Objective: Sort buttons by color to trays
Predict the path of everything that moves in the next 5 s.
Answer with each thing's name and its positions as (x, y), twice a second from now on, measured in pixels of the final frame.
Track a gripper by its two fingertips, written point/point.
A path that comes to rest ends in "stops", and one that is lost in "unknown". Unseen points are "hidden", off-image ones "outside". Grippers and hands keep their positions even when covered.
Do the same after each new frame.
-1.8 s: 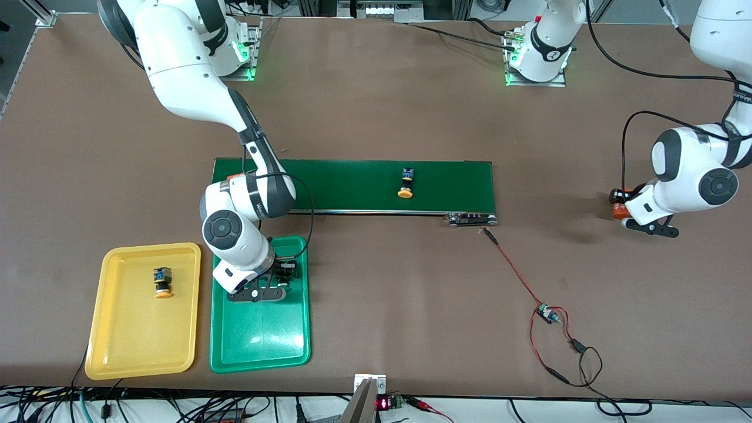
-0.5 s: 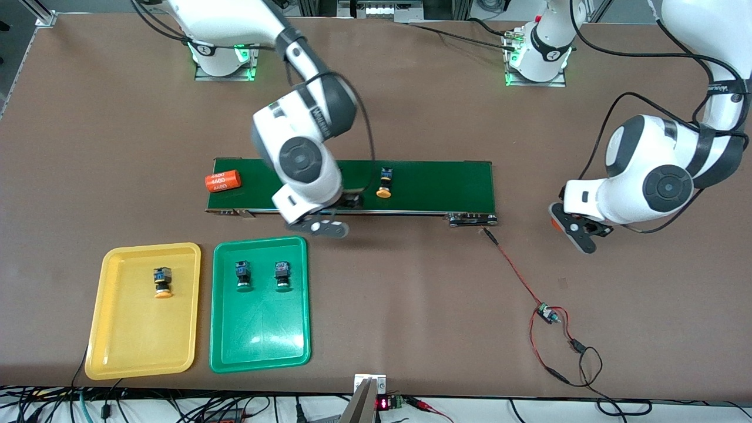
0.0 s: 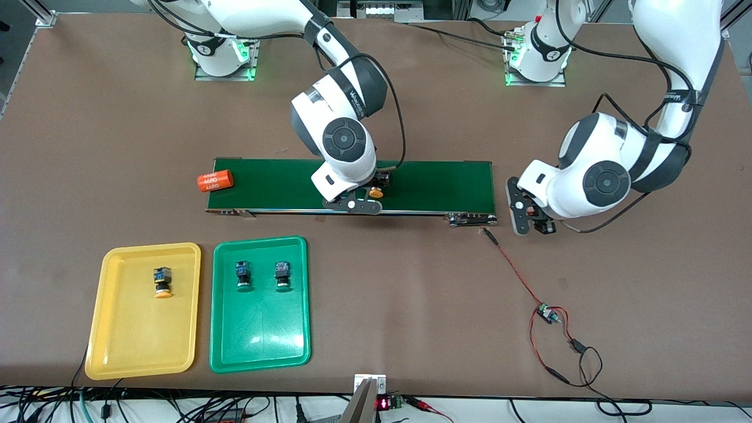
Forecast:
yellow push button: (376, 184) hidden hidden hidden hidden (241, 230) (182, 250) (146, 266) (138, 274) (136, 279) (133, 284)
orange cylinder: (215, 181) (195, 198) (179, 211) stops
orange cylinder: hidden hidden (469, 188) (462, 186) (455, 183) (448, 181) (440, 182) (432, 182) (424, 182) (415, 182) (407, 182)
robot's left gripper: (527, 199)/(530, 216) (490, 182)/(489, 200) (475, 179)/(475, 196) (473, 173)/(473, 200) (490, 167)/(497, 201) (528, 173)/(552, 203) (577, 175)/(618, 190) (609, 167)/(655, 175) (630, 145)/(675, 149) (610, 144)/(657, 150) (611, 144)/(657, 150)
robot's right gripper: (344, 181)/(378, 185) (349, 185)/(381, 190) (349, 188)/(378, 193) (357, 192)/(370, 194) (321, 216)/(335, 220) (228, 249)/(242, 251) (181, 259)/(195, 258) (150, 275)/(163, 271) (129, 286)/(142, 280) (129, 293)/(146, 284) (118, 276)/(154, 265)

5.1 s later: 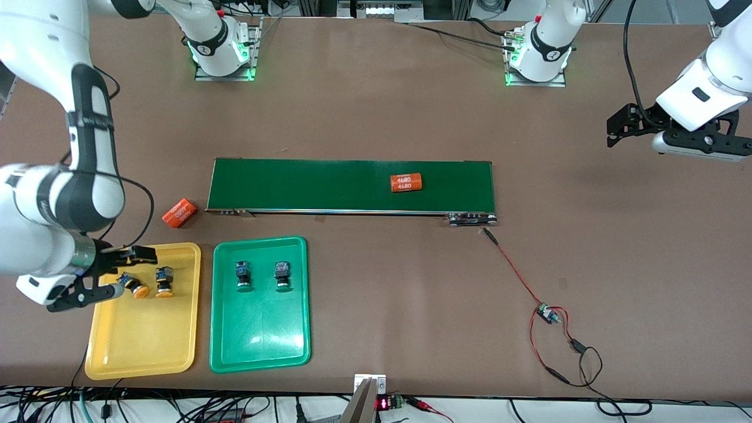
orange cylinder: (405, 182) (397, 182) (389, 182) (381, 182) (373, 182) (366, 182) (358, 182) (350, 182) (342, 182) (335, 182) (327, 181)
robot's left gripper: (610, 144)/(656, 150) (608, 143)/(654, 150) (607, 143)/(654, 150) (607, 143)/(654, 150) (607, 143)/(654, 150) (606, 143)/(653, 150) (599, 141)/(646, 149) (598, 138)/(645, 145) stops
robot's right gripper: (117, 269)/(153, 260) (110, 216)/(149, 215) (42, 185)/(90, 188) (40, 170)/(86, 174) (49, 160)/(93, 163) (43, 157)/(89, 159) (29, 149)/(75, 152) (34, 151)/(81, 154) (29, 151)/(76, 154) stops

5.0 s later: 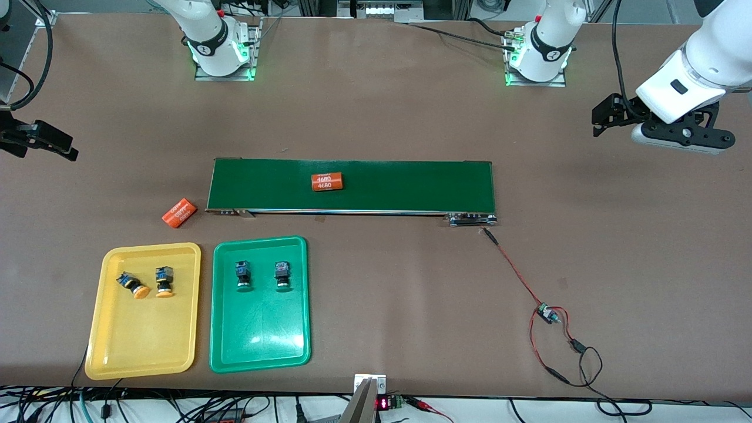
orange cylinder: (327, 181) (319, 181) (311, 181) (304, 181) (296, 181) (288, 181) (281, 181) (273, 181) (265, 181) (257, 181) (250, 181)
robot's right gripper: (26, 153)/(74, 156) (30, 152)/(77, 155) (32, 153)/(80, 155) (32, 153)/(79, 155) (31, 152)/(79, 154) (35, 149)/(81, 151) (38, 138)/(84, 139) (38, 136)/(84, 137) stops

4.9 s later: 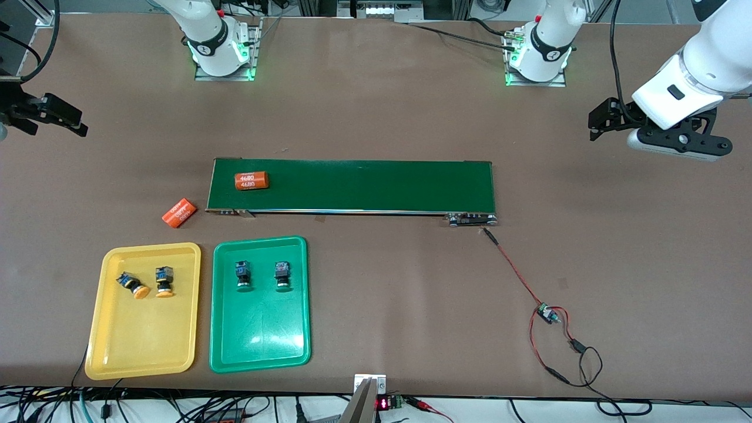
orange cylinder: (251, 181) (243, 180) (236, 180) (230, 180) (223, 181) (212, 184) (200, 187) (187, 191) (183, 180) (182, 167) (182, 161)

